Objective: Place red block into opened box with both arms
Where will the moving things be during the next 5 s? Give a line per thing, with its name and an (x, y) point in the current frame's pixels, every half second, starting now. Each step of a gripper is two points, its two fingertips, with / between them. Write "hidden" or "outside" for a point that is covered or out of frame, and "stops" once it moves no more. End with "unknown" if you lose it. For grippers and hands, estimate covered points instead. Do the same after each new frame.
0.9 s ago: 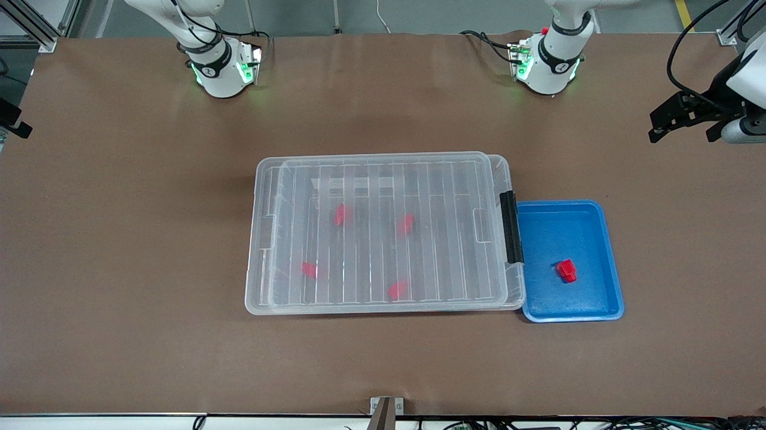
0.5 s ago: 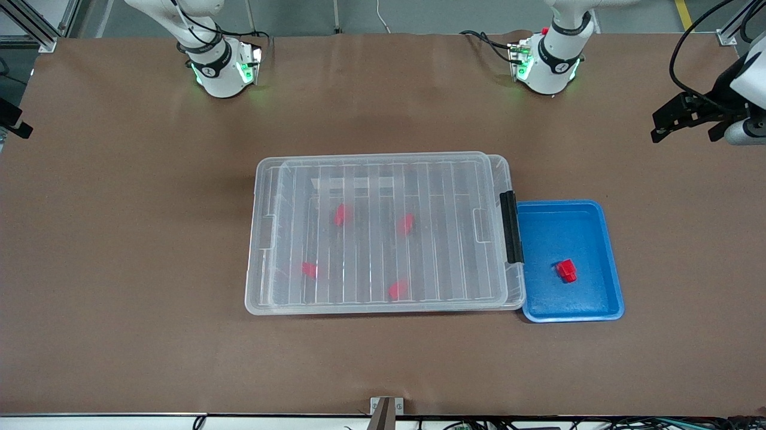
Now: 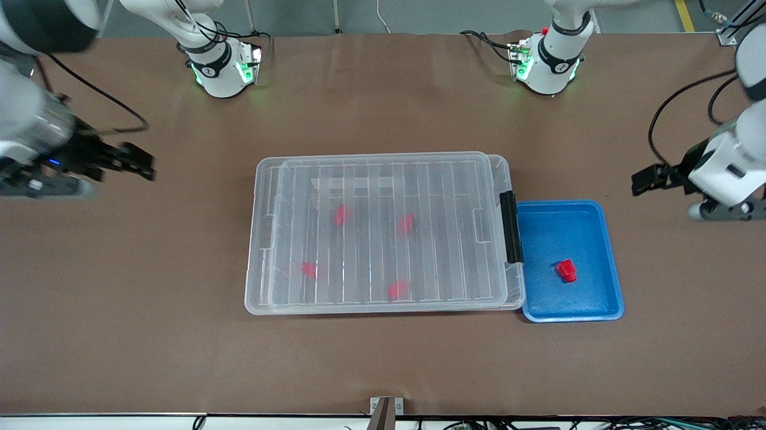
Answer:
clear plastic lid: (376, 232) (376, 232) (376, 232) (367, 232) (337, 232) (307, 233) (300, 233) stops
red block: (566, 271) (566, 271) (566, 271) (565, 270) (565, 270) (580, 252) (566, 237) hidden hidden hidden hidden
robot's left gripper: (635, 192)/(683, 191) (601, 241)/(639, 236) (568, 268)/(600, 260) (557, 280)/(581, 274) (560, 280)/(571, 277) (578, 265)/(590, 263) (520, 239)/(534, 235) (462, 239)/(474, 236) (450, 239)/(462, 237) (448, 241)/(460, 239) (443, 242)/(466, 239)
robot's right gripper: (104, 177)/(151, 176) (206, 233)/(246, 230) (224, 246)/(260, 242) (217, 249)/(253, 244) (188, 251)/(224, 244) (155, 250)/(191, 241) (142, 251)/(179, 242) (134, 248)/(172, 239) (46, 201)/(93, 205) outside/(32, 148) outside/(33, 153)

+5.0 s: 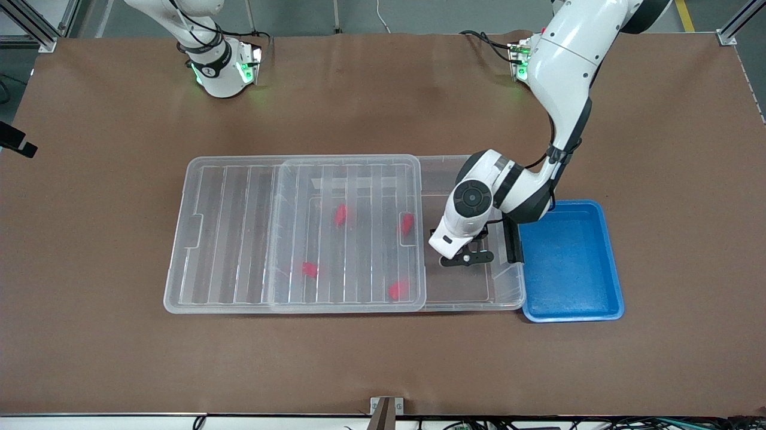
clear plastic lid: (299, 233) (299, 233) (299, 233) (299, 233) (301, 233) (324, 232) (351, 232) (368, 231) (375, 231) stops
robot's left gripper: (442, 242)/(467, 239) (455, 244)/(489, 239) (467, 238)/(506, 232) (567, 228)/(615, 222) (640, 187)/(693, 181) (660, 140)/(715, 136) stops
robot's right gripper: outside/(33, 153) outside/(41, 163) (65, 234)/(102, 230) (133, 241)/(139, 240) (170, 239)/(170, 238) (201, 236)/(202, 236) (231, 234)/(232, 234) (245, 236)/(245, 235) (250, 237)/(251, 237) (173, 238)/(194, 238) (56, 190)/(101, 198)

